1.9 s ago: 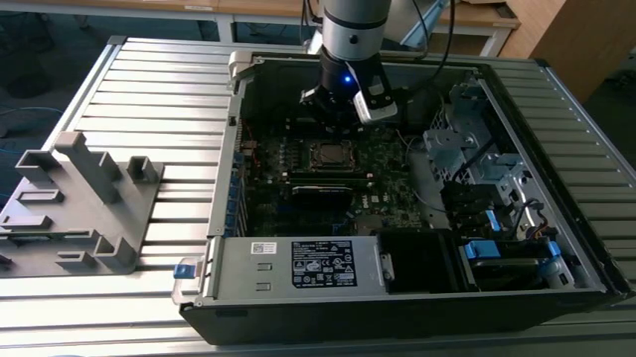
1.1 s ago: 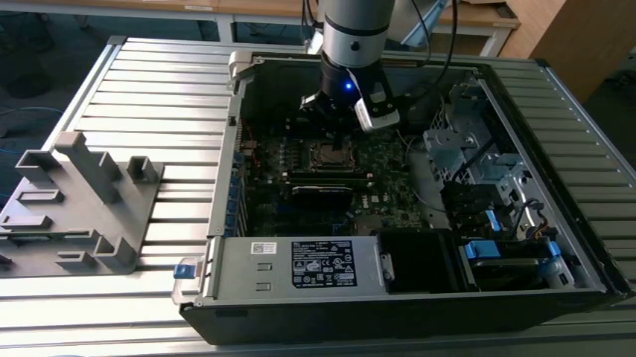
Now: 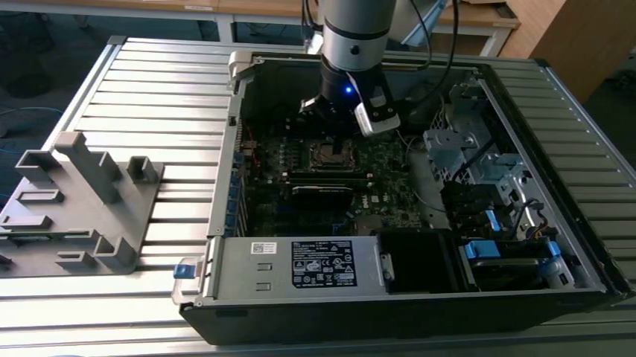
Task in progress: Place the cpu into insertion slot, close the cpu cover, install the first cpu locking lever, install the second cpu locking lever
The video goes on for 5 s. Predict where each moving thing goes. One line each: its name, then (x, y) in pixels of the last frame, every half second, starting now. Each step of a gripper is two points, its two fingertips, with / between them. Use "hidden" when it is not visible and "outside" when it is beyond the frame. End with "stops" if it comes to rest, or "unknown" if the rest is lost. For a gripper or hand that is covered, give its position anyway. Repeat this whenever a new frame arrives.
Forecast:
gripper: (340, 151)/(340, 151) (338, 152)/(338, 152) (334, 153)/(334, 153) (330, 155)/(330, 155) (330, 155)/(329, 155) (329, 156)/(329, 156) (327, 159)/(327, 159) stops

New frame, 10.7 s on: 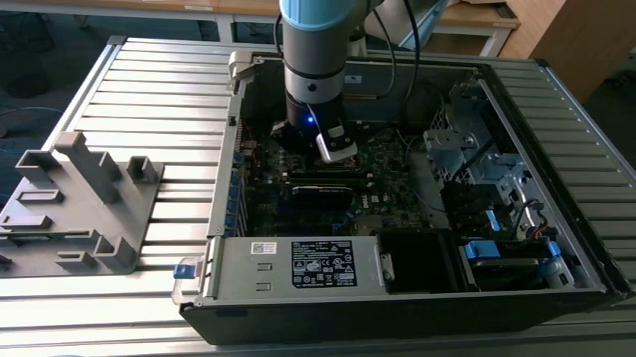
gripper: (316, 167)/(316, 167) (316, 165)/(315, 165) (315, 166)/(315, 166) (313, 167)/(313, 167) (312, 167)/(312, 167) (312, 165)/(312, 165) (312, 161)/(312, 161) (312, 160)/(312, 160) (313, 160)/(313, 160) (320, 160)/(320, 160) (327, 160)/(326, 160)

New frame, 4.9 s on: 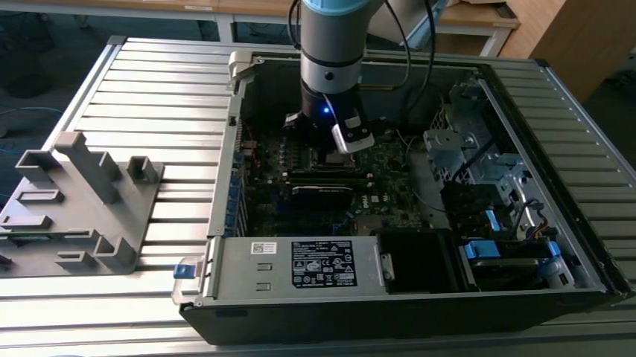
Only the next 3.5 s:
gripper: (326, 160)/(326, 160) (328, 156)/(327, 156) (331, 153)/(331, 153) (336, 151)/(336, 151) stops

